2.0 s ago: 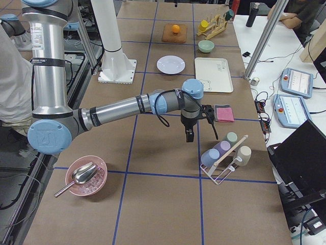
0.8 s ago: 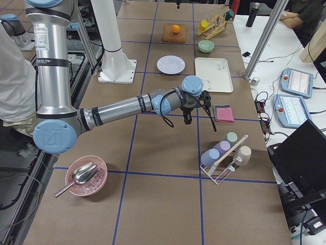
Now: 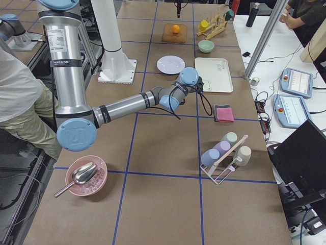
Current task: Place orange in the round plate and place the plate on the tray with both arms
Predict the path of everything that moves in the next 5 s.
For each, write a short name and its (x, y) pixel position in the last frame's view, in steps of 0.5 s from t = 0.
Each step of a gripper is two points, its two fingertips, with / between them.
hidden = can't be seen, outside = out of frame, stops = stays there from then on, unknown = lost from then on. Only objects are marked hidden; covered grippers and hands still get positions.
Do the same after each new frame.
orange: (176, 29) (176, 29) (176, 29) (176, 29) (176, 29) (176, 29) (176, 29) (178, 30) (179, 40) (175, 46) (173, 52)
left gripper: (182, 105)/(183, 103) (178, 90)/(179, 88) (175, 83)/(176, 81) (173, 81)/(174, 79) (171, 80)/(172, 78) (170, 80)/(171, 77) (169, 80)/(170, 77) (166, 78)/(166, 75) (161, 77)/(162, 74) (164, 75)/(164, 72) (167, 73)/(167, 69)
right gripper: (179, 18)/(179, 15) (180, 22)/(180, 19) (180, 25)/(180, 22) (180, 28)/(180, 24) (179, 30)/(179, 25) (177, 31)/(177, 27) (176, 33)/(176, 28) (178, 33)/(178, 28) (179, 43)/(179, 38) (176, 49)/(176, 44) (174, 55)/(174, 50)

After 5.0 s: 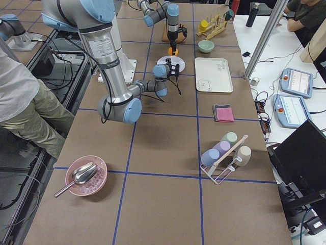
orange: (173, 52) (172, 57) (172, 63) (172, 62) (173, 59) (176, 56) (179, 52) (182, 49) (192, 55) (203, 62) (209, 66)
white round plate: (171, 65) (171, 65) (171, 65) (171, 64) (171, 61) (174, 58) (177, 55) (181, 51) (191, 58) (202, 65) (208, 69)
left gripper: (167, 73)/(167, 69) (167, 72)/(167, 70) (168, 72)/(168, 70) (168, 71)/(168, 68) (168, 67)/(168, 65) (171, 64)/(171, 62) (173, 60)/(173, 58) (176, 56)/(176, 54) (185, 61)/(185, 59) (195, 66)/(195, 65) (200, 71)/(200, 69)
right gripper: (174, 55)/(174, 50) (174, 56)/(174, 51) (174, 56)/(174, 52) (176, 51)/(176, 47) (178, 44)/(178, 40) (180, 40)/(180, 36) (182, 36)/(181, 32) (184, 31)/(183, 28) (187, 27)/(186, 24) (190, 23)/(190, 20) (192, 20)/(192, 17)

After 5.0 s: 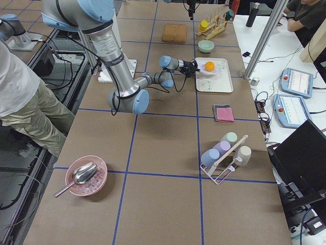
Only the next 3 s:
left gripper: (200, 70)/(200, 69) (200, 71)/(200, 70) (199, 72)/(200, 70) (198, 76)/(200, 73) (198, 97)/(200, 94) (199, 117)/(200, 114) (199, 130)/(200, 128)
right gripper: (192, 20)/(192, 17) (192, 19)/(192, 17) (192, 19)/(192, 16) (191, 18)/(191, 16) (187, 15)/(187, 13) (182, 11)/(182, 9) (179, 9)/(179, 7)

